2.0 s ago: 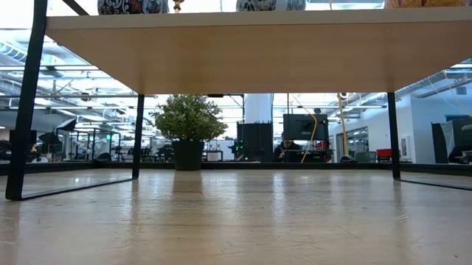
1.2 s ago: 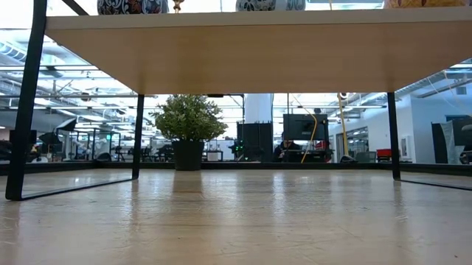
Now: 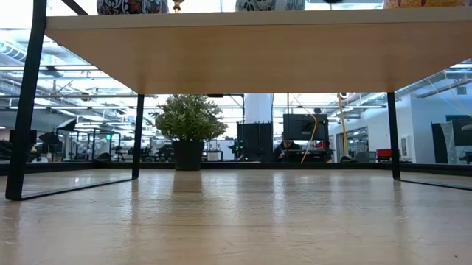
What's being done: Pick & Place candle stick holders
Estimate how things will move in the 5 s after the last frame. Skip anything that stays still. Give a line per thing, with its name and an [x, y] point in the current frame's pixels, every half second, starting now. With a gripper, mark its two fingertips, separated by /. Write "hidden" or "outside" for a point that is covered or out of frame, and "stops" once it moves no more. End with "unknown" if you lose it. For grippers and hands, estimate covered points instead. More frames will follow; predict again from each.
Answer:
gold candlestick holder: [333, 1] [327, 4] [318, 4] [323, 4] [329, 2] hidden hidden hidden hidden hidden hidden

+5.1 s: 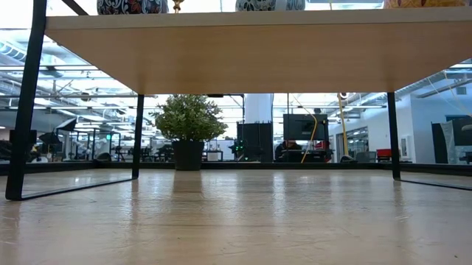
gold candlestick holder: hidden hidden [305, 7] [322, 5] [339, 3] [343, 3] [344, 3] [345, 4] [349, 4] stops

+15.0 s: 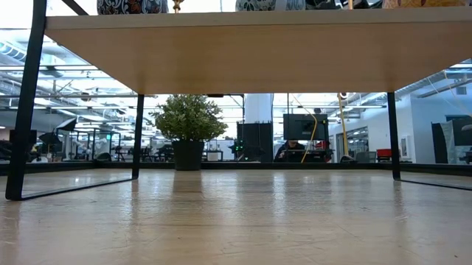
robot gripper: [324, 26]/[339, 26] [328, 26]/[343, 26] [350, 24]/[361, 24] [376, 16]/[385, 16] [381, 15]/[388, 15] [380, 16]/[387, 16] [370, 16]/[377, 17] [360, 16]/[366, 17] [351, 16]/[357, 18] stops

